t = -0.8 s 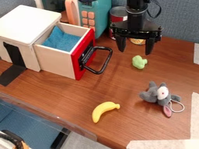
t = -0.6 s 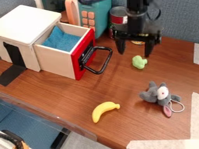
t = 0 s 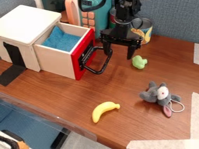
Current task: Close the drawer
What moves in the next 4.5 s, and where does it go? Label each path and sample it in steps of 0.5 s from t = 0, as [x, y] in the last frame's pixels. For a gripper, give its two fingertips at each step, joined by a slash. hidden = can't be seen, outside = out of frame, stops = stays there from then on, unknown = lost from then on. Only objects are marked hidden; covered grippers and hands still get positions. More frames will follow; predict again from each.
wooden drawer with red front: [66, 50] [67, 51] [61, 55] [59, 50] [59, 48] [59, 47] [60, 48] [54, 47] [44, 44] [33, 41]
black robot gripper: [107, 55]/[129, 59] [105, 69]/[117, 72] [103, 65]/[109, 66] [101, 49]/[107, 50] [102, 49]/[107, 50] [102, 49]/[108, 50] [102, 51]/[108, 52] [91, 51]/[98, 52] [74, 49]/[82, 50] [57, 46]/[67, 48]

